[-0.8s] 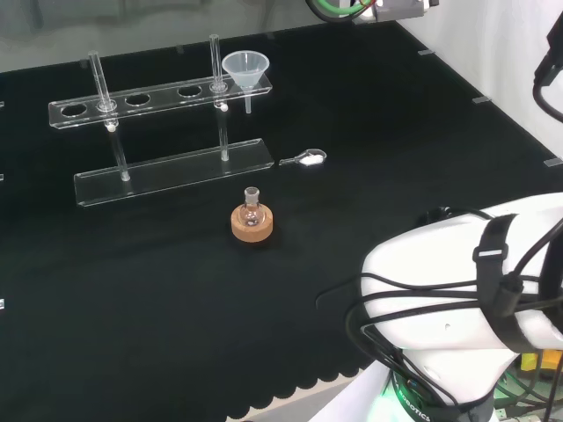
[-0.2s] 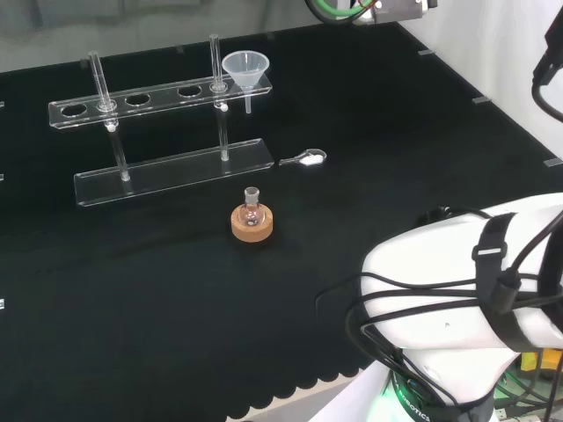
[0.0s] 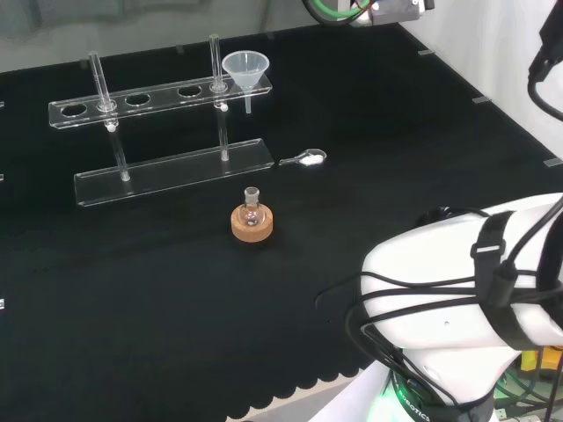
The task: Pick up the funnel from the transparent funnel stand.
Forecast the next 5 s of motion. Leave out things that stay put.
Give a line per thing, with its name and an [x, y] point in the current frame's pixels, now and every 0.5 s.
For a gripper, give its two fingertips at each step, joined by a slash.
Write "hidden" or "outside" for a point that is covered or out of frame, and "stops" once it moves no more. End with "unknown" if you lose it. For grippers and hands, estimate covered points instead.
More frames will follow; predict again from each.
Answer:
robot gripper: outside outside [254, 10]/[287, 5] [236, 23]/[271, 11] [226, 36]/[261, 19] [228, 57]/[261, 36] [233, 72]/[263, 48] [237, 78]/[266, 54] [238, 82]/[267, 57] [238, 83]/[266, 58] [234, 80]/[264, 56]

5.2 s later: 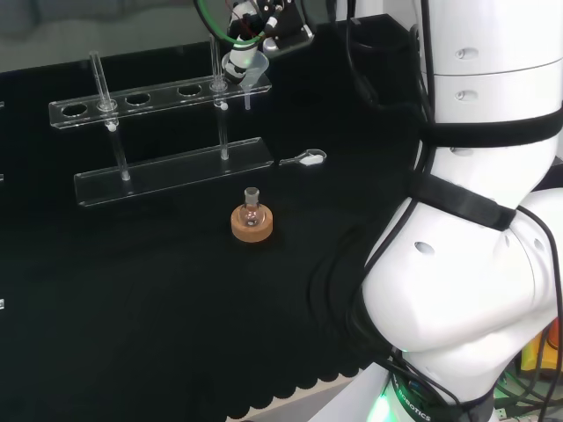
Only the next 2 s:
robot gripper: [232, 78]/[263, 55] [233, 84]/[262, 60] [238, 88]/[262, 64] [239, 89]/[261, 68] [239, 81]/[261, 61]

